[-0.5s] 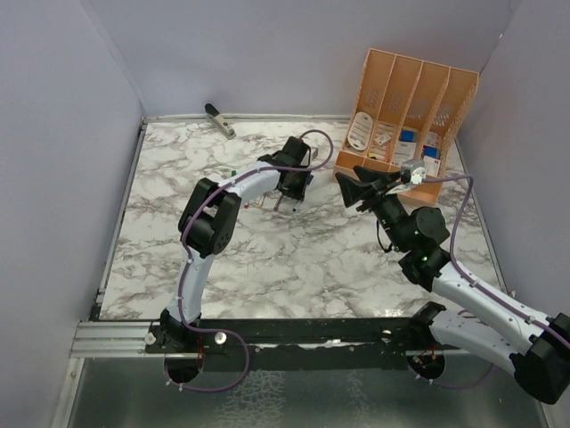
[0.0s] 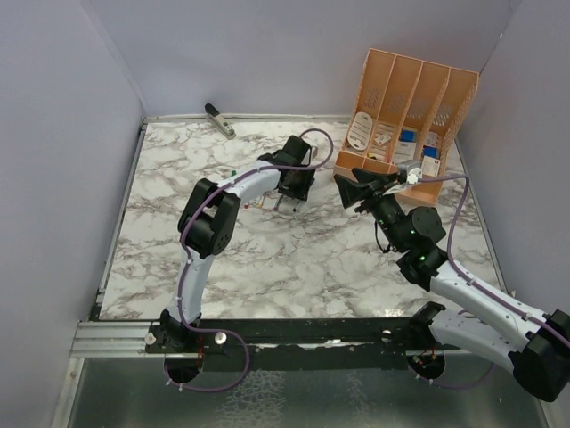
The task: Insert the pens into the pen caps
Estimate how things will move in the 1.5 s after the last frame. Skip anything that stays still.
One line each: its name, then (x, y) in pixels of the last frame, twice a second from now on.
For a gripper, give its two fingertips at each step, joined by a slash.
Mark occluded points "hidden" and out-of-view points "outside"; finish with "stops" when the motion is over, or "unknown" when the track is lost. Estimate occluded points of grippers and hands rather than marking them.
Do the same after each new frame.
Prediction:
robot's left gripper: (295, 196)/(305, 199) (263, 165)/(292, 170) (181, 181)/(211, 174) (174, 186)/(204, 178)
robot's right gripper: (336, 174)/(352, 168) (364, 166)/(382, 166) (419, 166)/(433, 175) (418, 168)/(432, 177)

